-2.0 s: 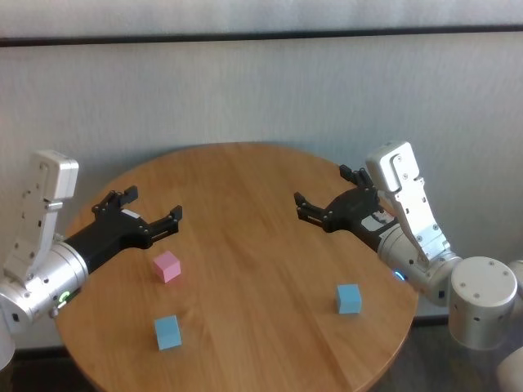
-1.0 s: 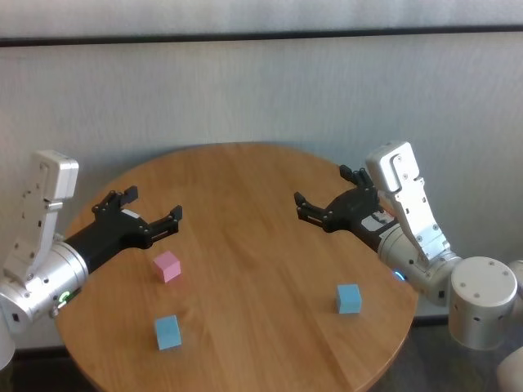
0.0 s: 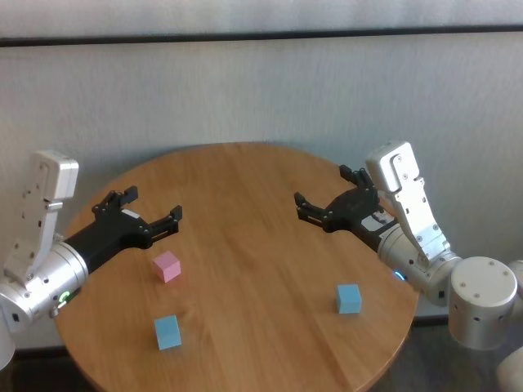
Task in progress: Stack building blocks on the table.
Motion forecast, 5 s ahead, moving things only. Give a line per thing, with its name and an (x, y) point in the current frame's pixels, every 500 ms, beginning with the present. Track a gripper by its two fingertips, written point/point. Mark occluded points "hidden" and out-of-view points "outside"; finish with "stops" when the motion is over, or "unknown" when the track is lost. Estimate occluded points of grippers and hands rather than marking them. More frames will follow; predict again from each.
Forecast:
robot's left gripper: (138, 184)/(179, 203) (138, 184)/(179, 203) (138, 184)/(179, 203) (138, 184)/(179, 203) (138, 185)/(180, 204) (138, 188)/(179, 209) (147, 213)/(182, 239) (157, 244)/(187, 277) (170, 267)/(196, 306) (168, 280)/(192, 318) (163, 286)/(186, 324)

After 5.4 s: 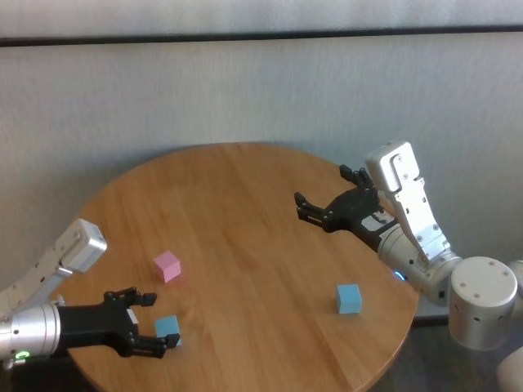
light blue cube: (168, 332) (168, 332) (168, 332) (168, 332) (168, 332) (168, 332) (168, 332) (175, 327) (192, 312) (210, 298) (222, 299)
robot's left gripper: (162, 292)/(183, 329) (162, 291)/(183, 328) (165, 297)/(185, 333) (167, 302)/(186, 339) (167, 302)/(185, 339) (167, 302)/(185, 338) (169, 305)/(184, 335) (171, 309)/(181, 328) (181, 301)/(189, 315) (211, 284)/(220, 299) (239, 280)/(247, 295)

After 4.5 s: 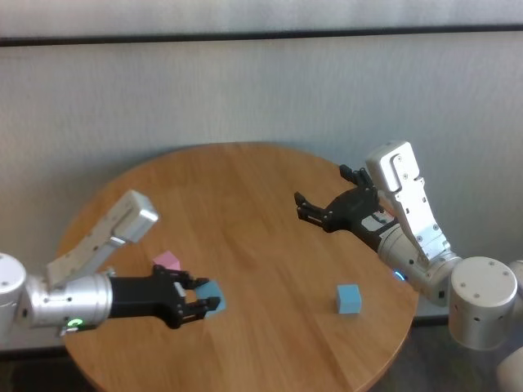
light blue cube: (210, 298) (222, 299) (235, 299) (244, 300) (247, 304) (261, 322) stops
robot's left gripper: (211, 284)/(220, 299) (239, 280)/(247, 295) (250, 282)/(258, 297) (250, 283)/(258, 298) (249, 280)/(260, 301) (241, 266)/(260, 298) (200, 210)/(231, 243) (145, 162)/(186, 188) (138, 158)/(181, 183) stops
robot's right gripper: (295, 198)/(337, 174) (295, 198)/(337, 174) (295, 198)/(337, 174) (295, 198)/(337, 174) (295, 198)/(337, 174) (295, 198)/(337, 174) (295, 198)/(337, 174) (295, 198)/(336, 174) (285, 209)/(326, 183) (289, 252)/(328, 224) (317, 297)/(356, 269)

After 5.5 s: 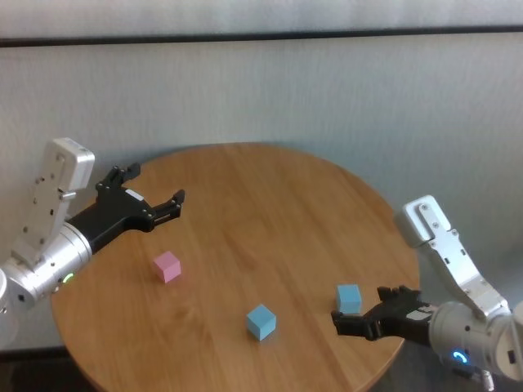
robot's right gripper: (328, 319)/(370, 298) (331, 325)/(375, 308) (335, 318)/(381, 305) (334, 314)/(380, 303) (331, 310)/(377, 300) (326, 304)/(371, 295) (321, 303)/(366, 293) (318, 302)/(363, 293) (320, 302)/(361, 293) (326, 301)/(356, 295) (332, 300)/(351, 296)

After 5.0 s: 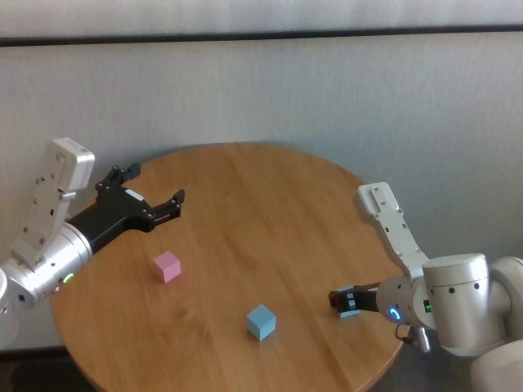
light blue cube: (347, 301) (336, 296) (313, 282) (283, 270) (264, 284) (260, 296) (259, 302) (260, 305) (261, 308) stops
robot's right gripper: (332, 300)/(351, 296) (326, 297)/(343, 293) (296, 278)/(310, 272) (267, 272)/(279, 262) (249, 289)/(261, 278) (245, 304)/(257, 292) (246, 310)/(258, 299) (247, 314)/(258, 302) stops

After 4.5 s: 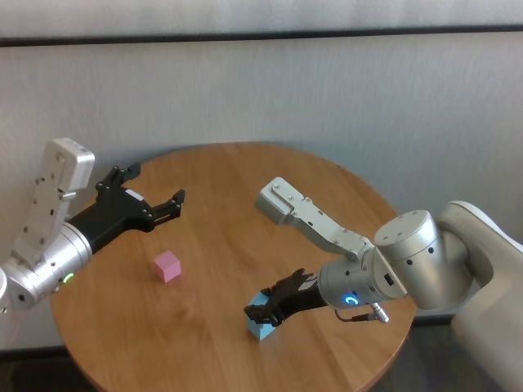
robot's left gripper: (141, 160)/(183, 186) (141, 160)/(183, 186) (141, 160)/(183, 186) (141, 160)/(183, 186) (141, 160)/(183, 186) (141, 161)/(182, 186) (137, 170)/(176, 195) (142, 190)/(177, 216) (147, 210)/(180, 234) (167, 222)/(198, 248) (164, 229)/(194, 256)
robot's right gripper: (247, 315)/(259, 303) (245, 317)/(260, 301) (242, 318)/(267, 293) (251, 288)/(284, 256) (270, 232)/(307, 201) (281, 213)/(320, 182) stops

